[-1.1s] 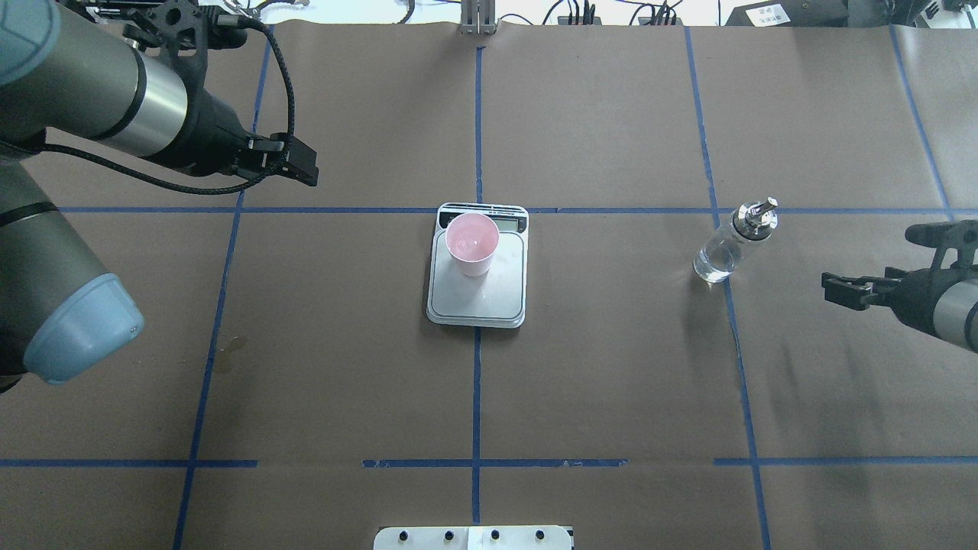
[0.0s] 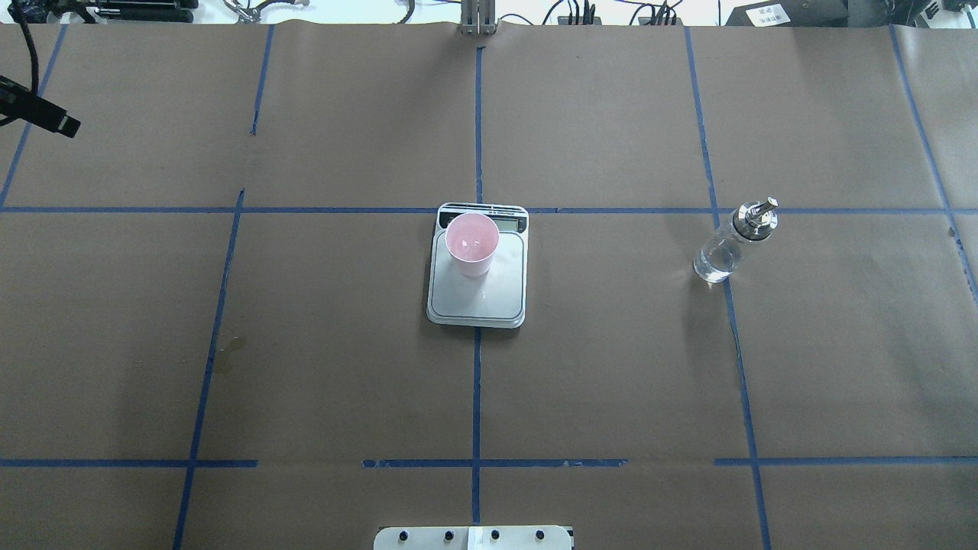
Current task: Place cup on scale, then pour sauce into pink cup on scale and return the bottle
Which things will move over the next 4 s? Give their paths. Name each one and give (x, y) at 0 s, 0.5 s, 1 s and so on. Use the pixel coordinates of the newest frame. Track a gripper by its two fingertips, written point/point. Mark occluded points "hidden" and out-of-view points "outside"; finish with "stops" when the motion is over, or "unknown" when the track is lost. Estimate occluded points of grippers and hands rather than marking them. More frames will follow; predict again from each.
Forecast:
robot's left gripper: (21, 110)/(68, 133) outside outside outside outside outside outside outside outside

